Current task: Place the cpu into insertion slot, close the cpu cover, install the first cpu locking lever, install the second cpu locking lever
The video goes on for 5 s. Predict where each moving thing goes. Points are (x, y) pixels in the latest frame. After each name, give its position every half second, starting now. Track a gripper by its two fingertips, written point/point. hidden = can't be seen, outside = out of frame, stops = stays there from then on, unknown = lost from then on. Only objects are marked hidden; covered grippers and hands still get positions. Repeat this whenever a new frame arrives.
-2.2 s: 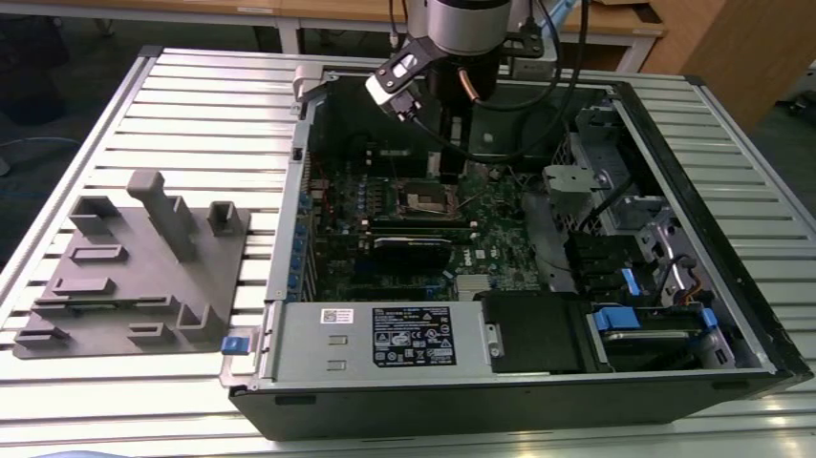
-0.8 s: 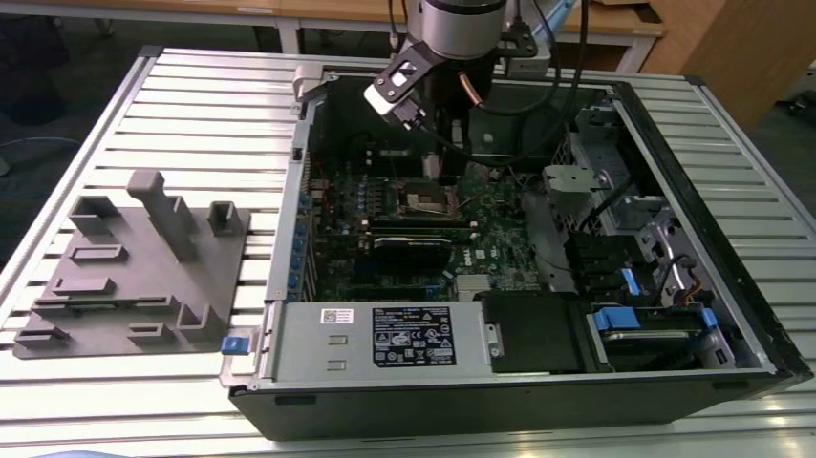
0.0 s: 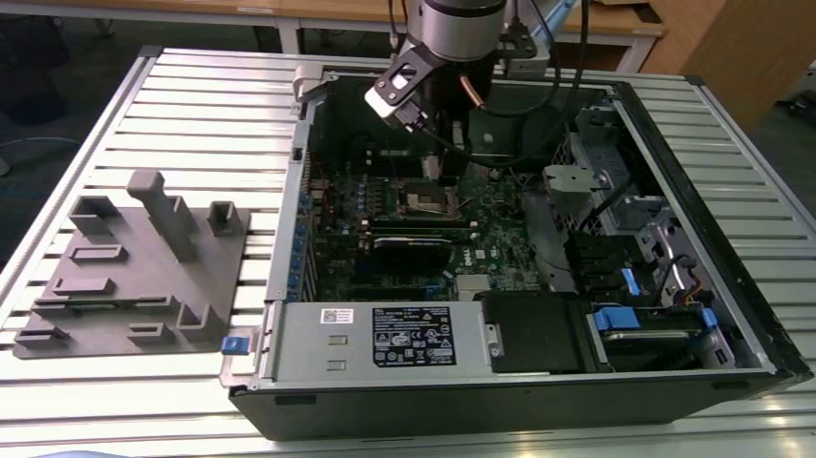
cpu with gray handle: (442, 176) (441, 177) (439, 178) (438, 179) (437, 180) (436, 181) (435, 184) (434, 186) (432, 190) stops
gripper: (447, 185)/(444, 160) (444, 184)/(441, 159) (443, 187)/(440, 162) (443, 190)/(439, 165) (442, 190)/(439, 165) (442, 192)/(439, 168) (439, 194)/(436, 170) (437, 195)/(435, 171) (436, 199)/(434, 175) stops

